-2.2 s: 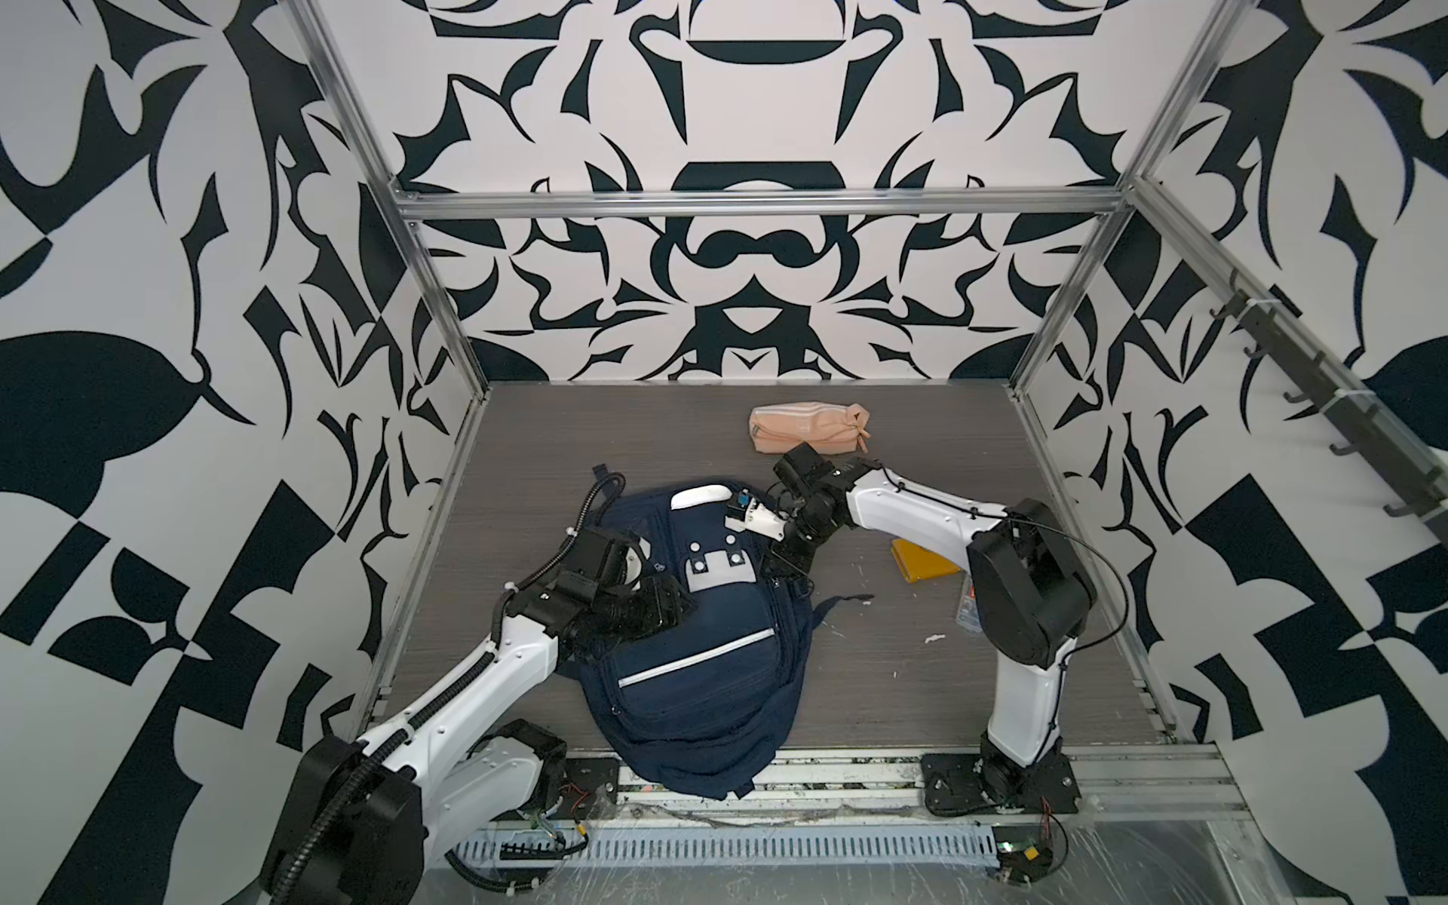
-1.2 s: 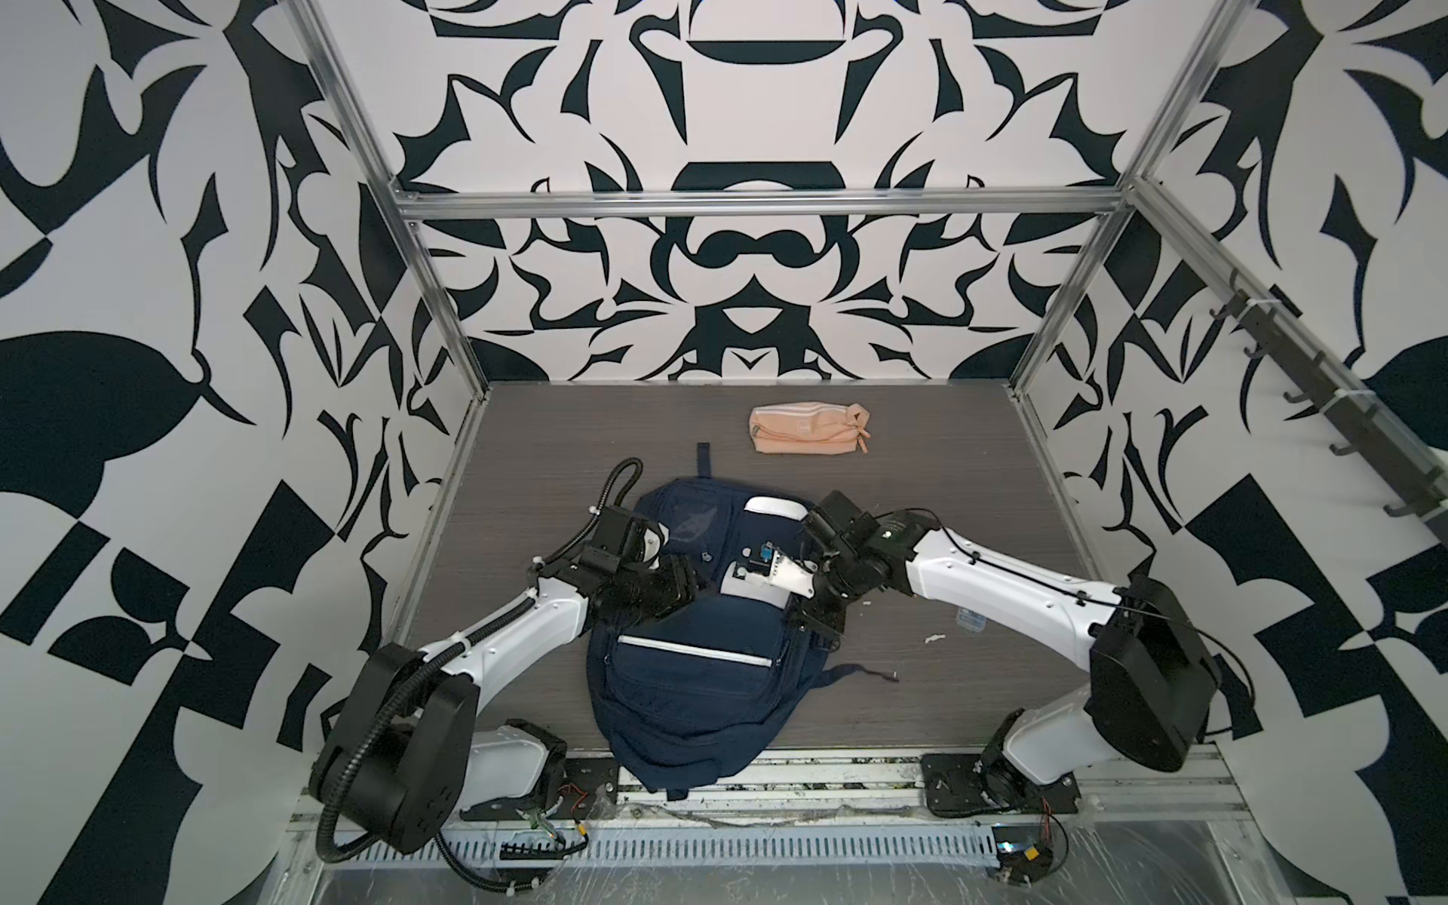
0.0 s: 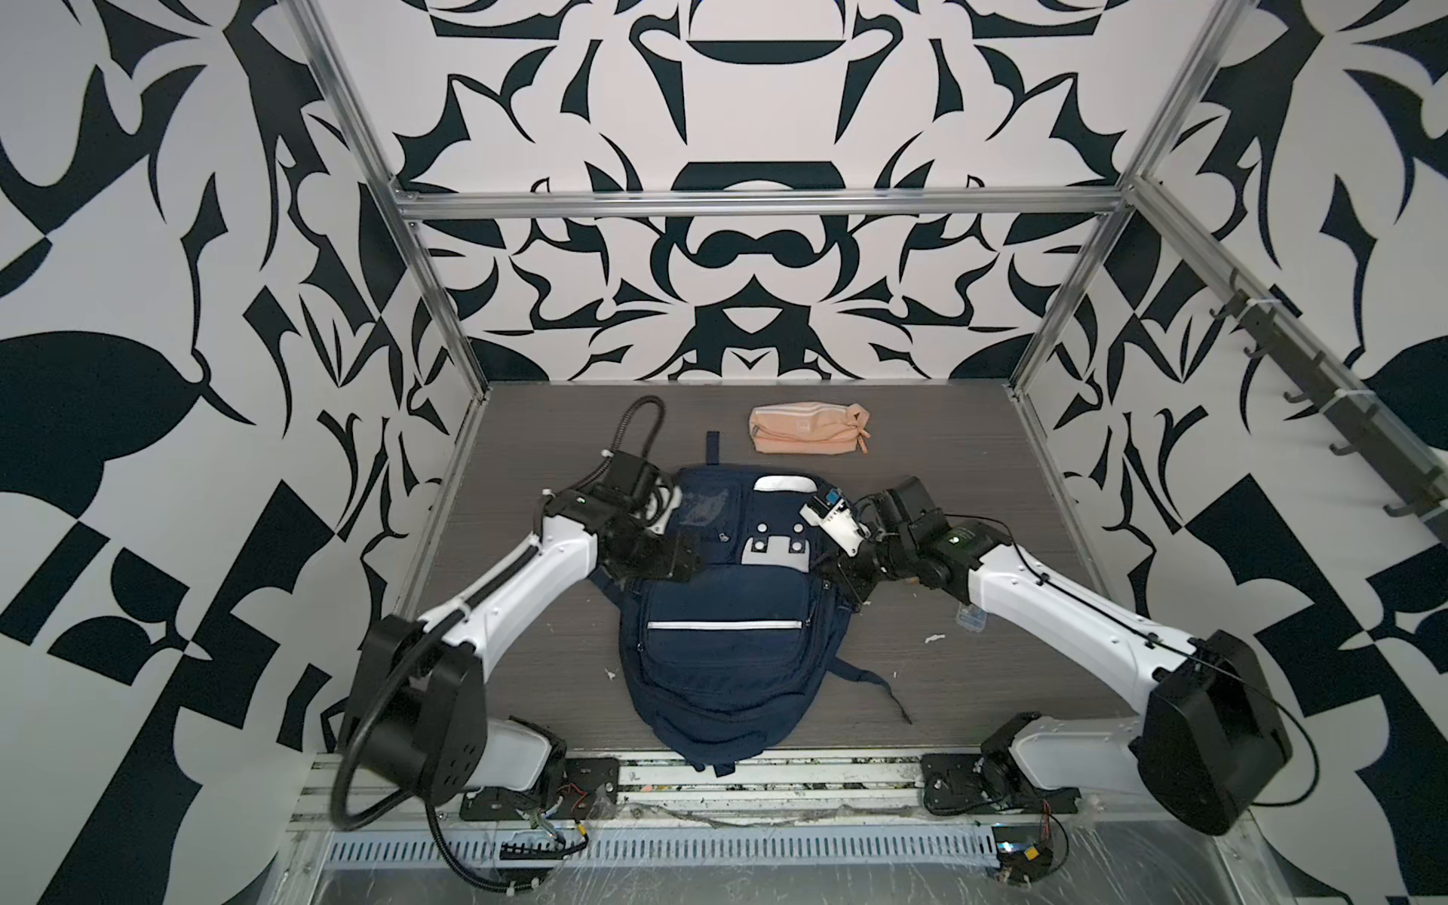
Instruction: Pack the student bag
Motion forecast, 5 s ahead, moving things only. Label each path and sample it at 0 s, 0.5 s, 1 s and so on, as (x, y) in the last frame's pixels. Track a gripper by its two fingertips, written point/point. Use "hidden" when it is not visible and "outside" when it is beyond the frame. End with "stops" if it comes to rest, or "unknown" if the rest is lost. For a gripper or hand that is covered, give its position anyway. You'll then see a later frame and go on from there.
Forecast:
navy blue backpack: (733, 604) (739, 594) (743, 584) (743, 578) (738, 566) (721, 564) (696, 571) (672, 579) (672, 575) (656, 570) (674, 570)
left gripper: (697, 557)/(690, 572) (736, 623)/(727, 635) (761, 661)/(750, 670) (760, 649)/(748, 658) (747, 592)/(737, 601) (732, 549)/(723, 558) (719, 534)/(711, 543) (706, 518)/(699, 527) (701, 509)/(695, 518) (679, 509)/(672, 518) (683, 502)/(679, 511)
right gripper: (826, 577)/(833, 584) (827, 556)/(833, 564) (828, 538)/(833, 548) (827, 534)/(831, 543) (820, 537)/(825, 546) (799, 562)/(804, 571) (768, 603)/(774, 610) (738, 643)/(744, 649) (681, 638)/(688, 645) (663, 631)/(670, 638) (749, 525)/(756, 554)

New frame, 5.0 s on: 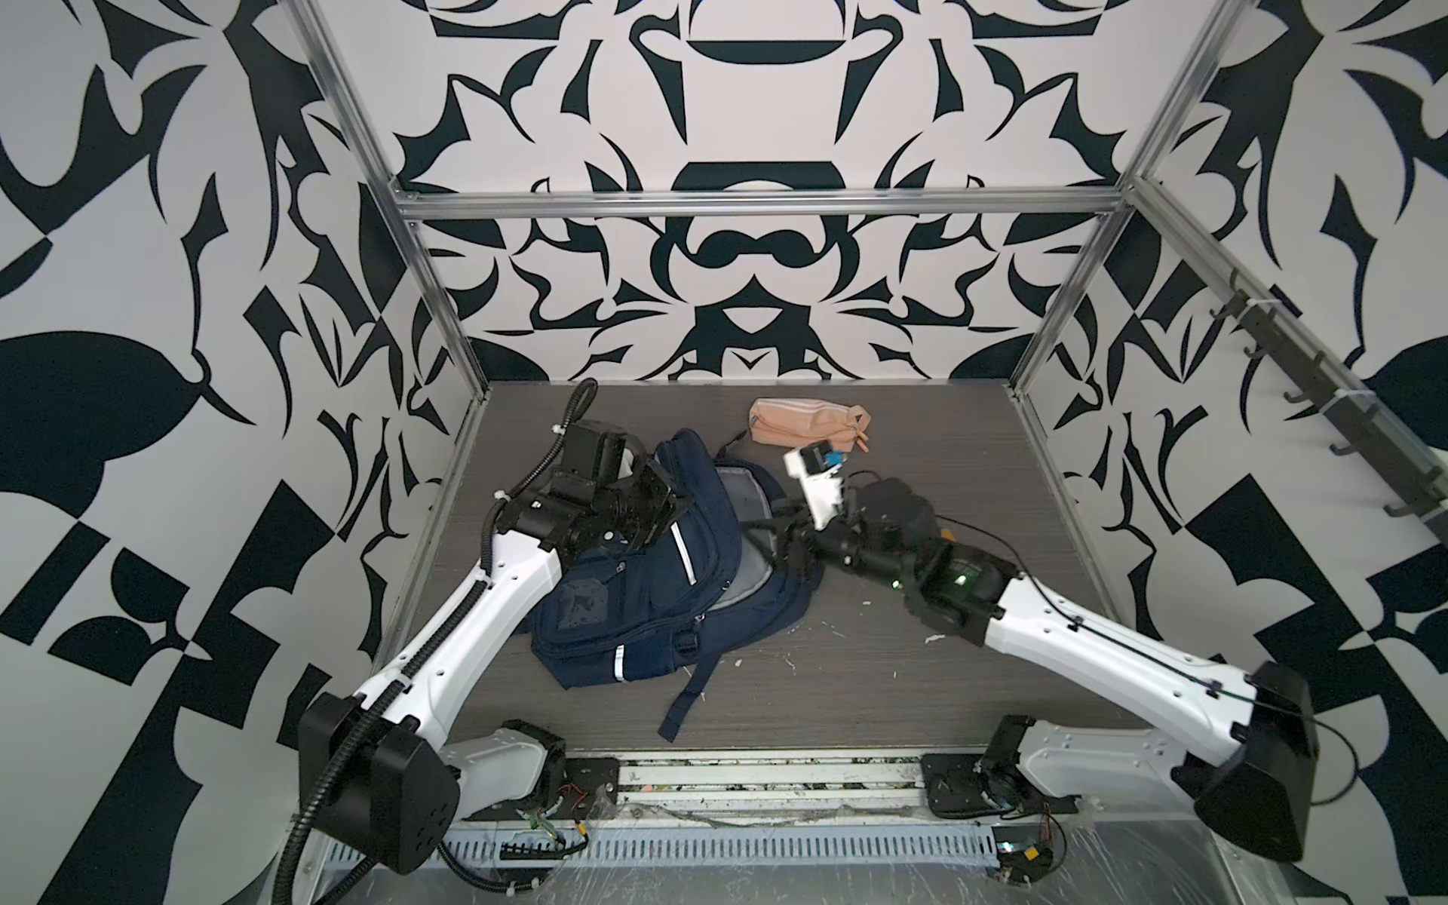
pink pencil pouch: (808, 425) (808, 425) (806, 425) (804, 431) (811, 449) (833, 450) (843, 462) (842, 493) (760, 543) hidden hidden
right gripper: (749, 525)/(756, 554) (836, 454)/(853, 476) (848, 432)/(867, 449) (848, 424)/(858, 437) (857, 431)/(862, 440) (885, 433)/(890, 442) (905, 449)/(908, 458) (912, 482)/(914, 491) (803, 509)/(806, 518) (738, 500)/(744, 509) (728, 491)/(735, 502)

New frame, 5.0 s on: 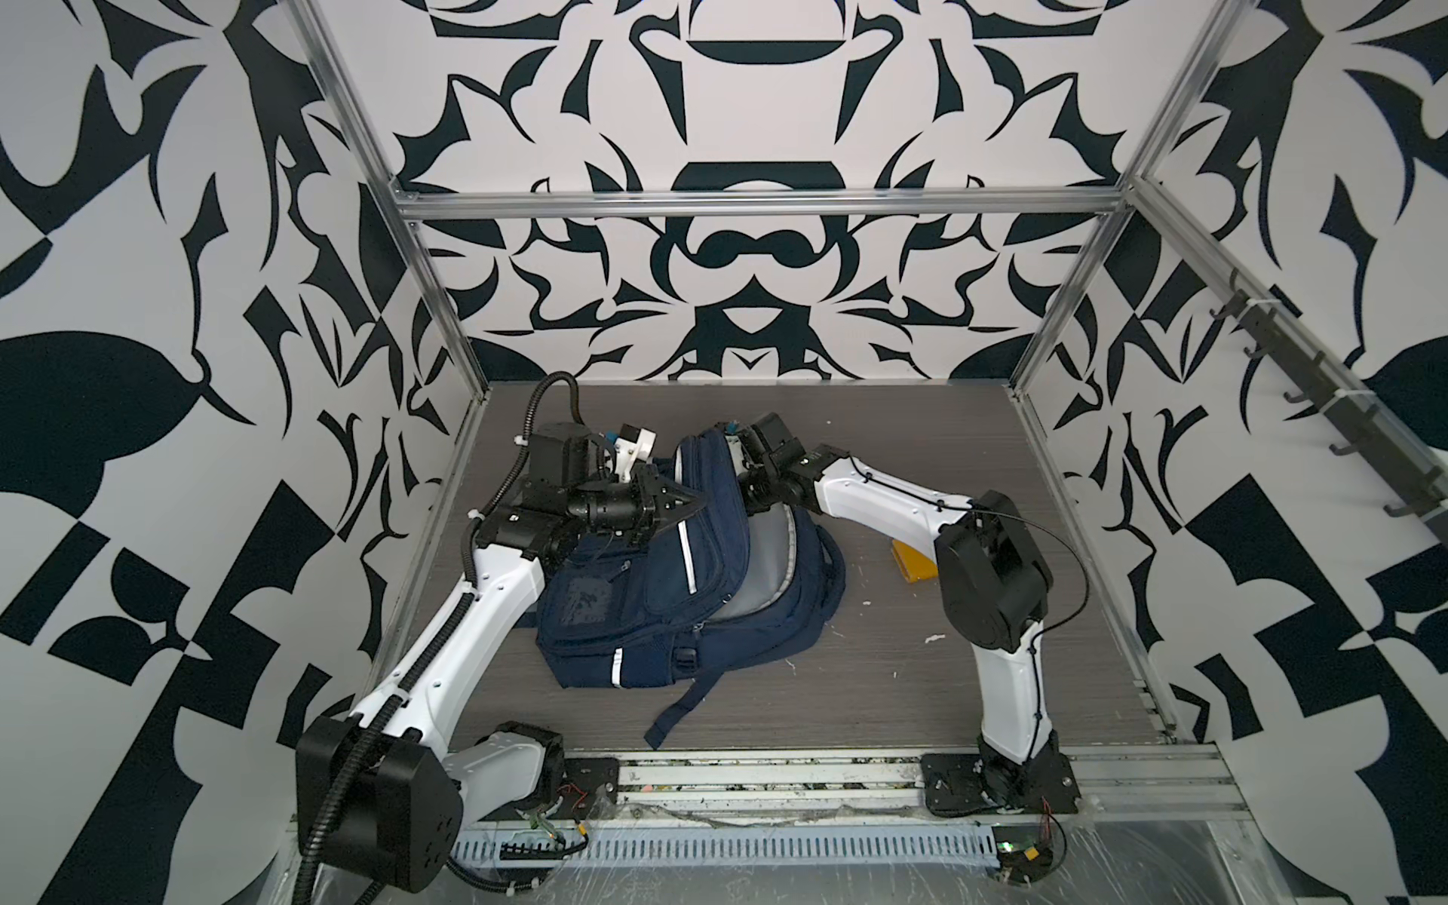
navy blue backpack: (688, 568) (689, 571) (690, 575) (686, 572) (683, 569) (682, 565) (683, 562) (686, 555) (690, 545) (704, 538) (722, 520)
left gripper: (706, 502)/(701, 509) (707, 505)/(702, 512) (708, 507)/(704, 516) (700, 531)/(693, 547) (691, 556)/(683, 578) (680, 598)/(661, 627) (665, 616)/(643, 649) (658, 610)/(640, 639) (656, 604)/(642, 627) (665, 588)/(654, 604) (688, 554)/(679, 568)
right gripper: (728, 491)/(735, 502) (753, 493)/(761, 511) (778, 495)/(787, 520) (767, 542)/(782, 568) (756, 588)/(776, 615) (769, 579)/(786, 608) (779, 561)/(793, 589) (779, 560)/(793, 587) (781, 559)/(794, 586) (783, 532)/(796, 561) (794, 602)/(817, 633)

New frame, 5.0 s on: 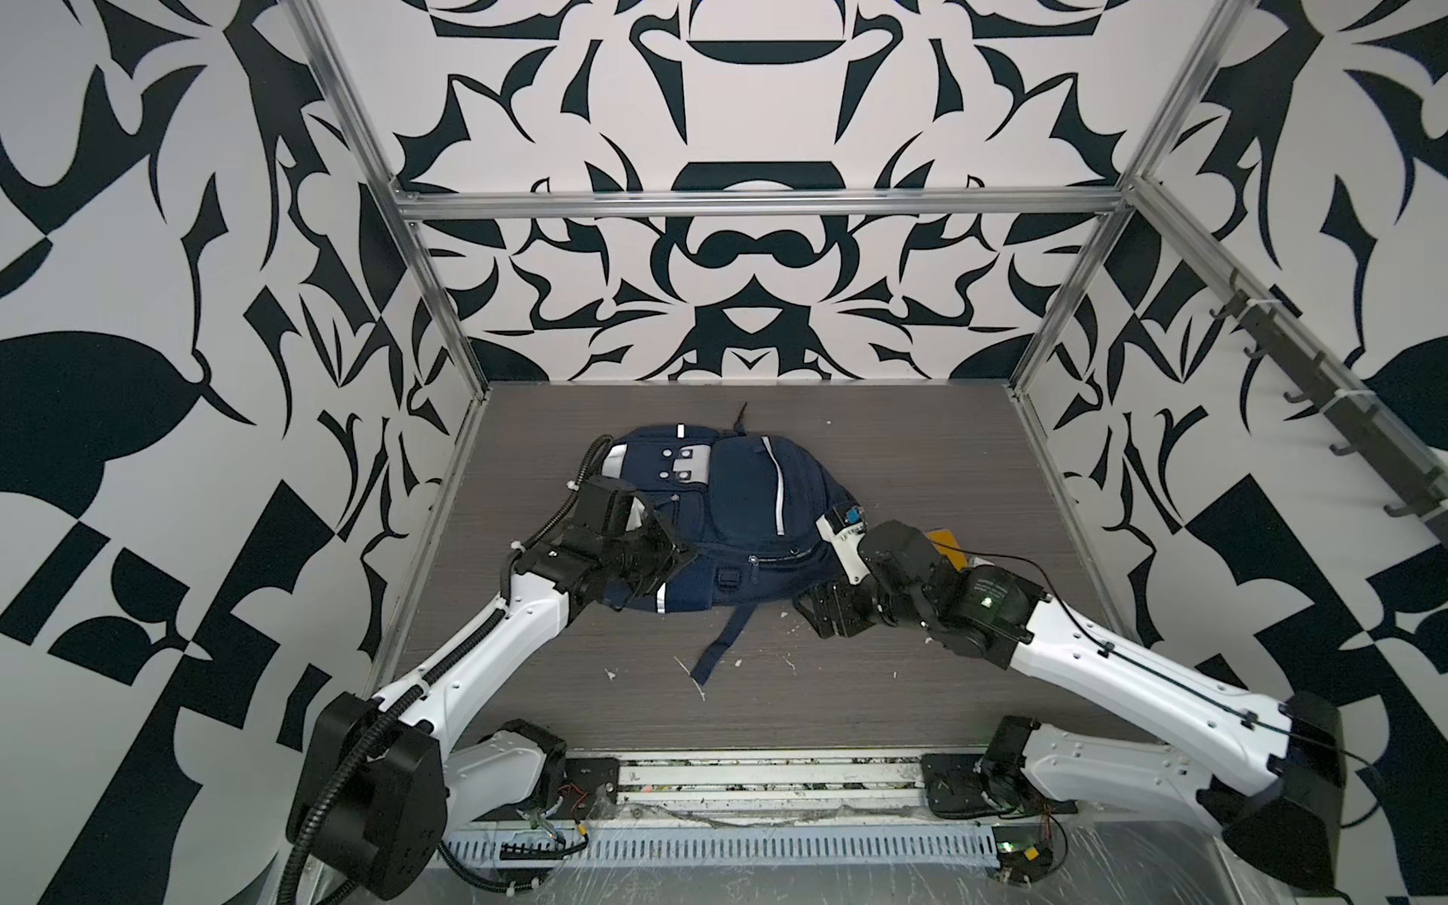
left gripper: (688, 554)/(679, 568) (699, 550)/(690, 561) (708, 546)/(700, 556) (718, 542)/(711, 551) (724, 535)/(717, 544) (724, 534)/(717, 543) (725, 534)/(718, 543) (727, 533)/(720, 542) (728, 532)/(722, 541) (713, 537)/(706, 546) (676, 529)/(669, 540)
right gripper: (794, 602)/(817, 633) (763, 604)/(785, 629) (768, 606)/(788, 631) (773, 608)/(791, 633) (796, 587)/(816, 612) (797, 564)/(816, 588) (789, 549)/(806, 573) (788, 547)/(801, 567) (787, 545)/(796, 561) (819, 560)/(825, 569) (835, 560)/(842, 569)

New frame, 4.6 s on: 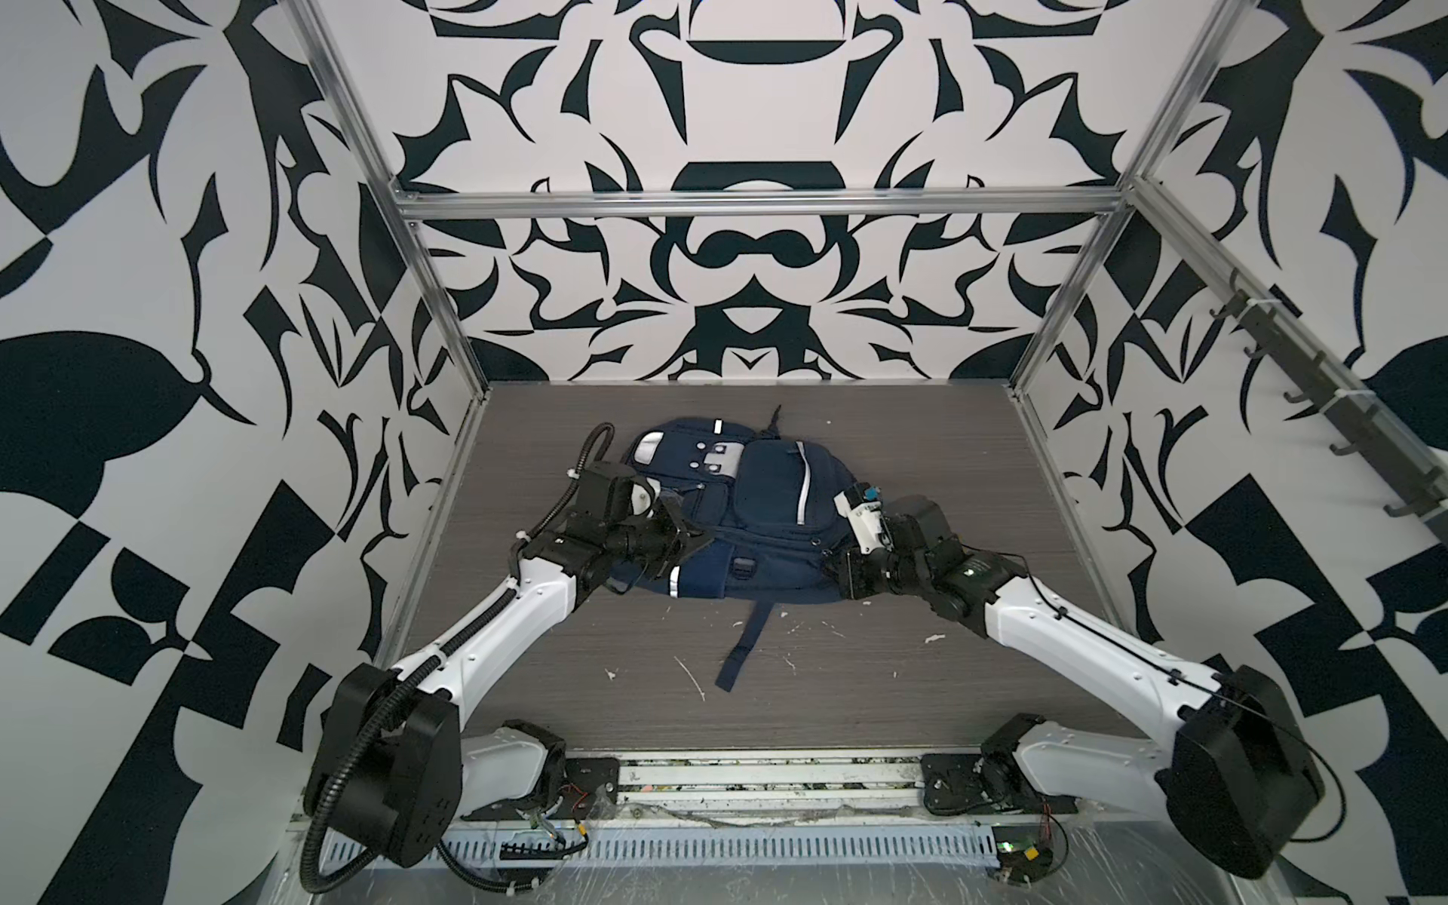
navy blue backpack: (740, 516) (738, 520) (725, 524) (713, 529) (712, 527) (715, 533) (717, 541) (712, 540) (696, 539) stops
left gripper: (708, 538)/(701, 548) (667, 527)/(661, 538) (674, 557)/(666, 569) (680, 587)/(671, 600) (684, 588)/(675, 602) (669, 578)/(660, 592) (656, 566)/(646, 581) (682, 562)/(669, 583) (675, 577)/(665, 593) (670, 585)/(661, 599) (667, 587)/(657, 601)
right gripper: (826, 563)/(833, 572) (837, 559)/(844, 568) (788, 581)/(796, 593) (738, 604)/(747, 617) (734, 602)/(750, 626) (775, 583)/(793, 611) (814, 563)/(830, 589) (775, 575)/(793, 604) (737, 586)/(753, 615) (743, 576)/(759, 604) (780, 553)/(796, 578)

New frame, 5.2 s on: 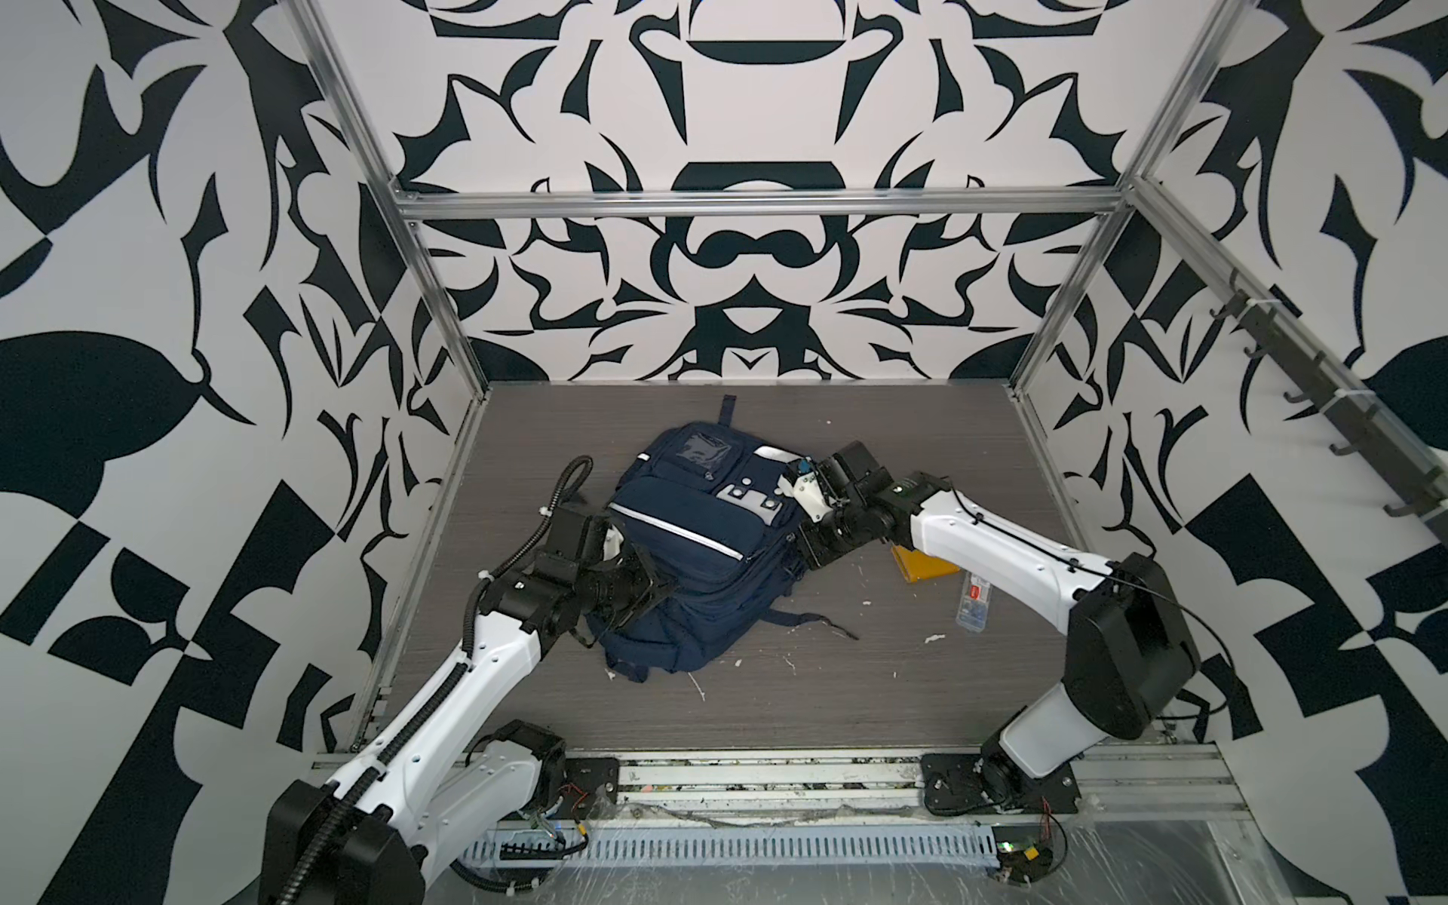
navy blue backpack: (701, 543) (705, 544) (709, 547) (712, 553) (713, 554) (713, 554) (711, 554) (709, 556) (708, 557) (713, 557) (726, 559)
right gripper: (794, 543)/(810, 568) (810, 544)/(831, 568) (817, 551)/(842, 573) (787, 578)/(810, 597) (776, 583)/(801, 602) (769, 581)/(796, 604) (762, 587)/(791, 608) (758, 590)/(786, 609) (758, 593)/(783, 613) (760, 593)/(787, 613) (774, 611)/(803, 631)

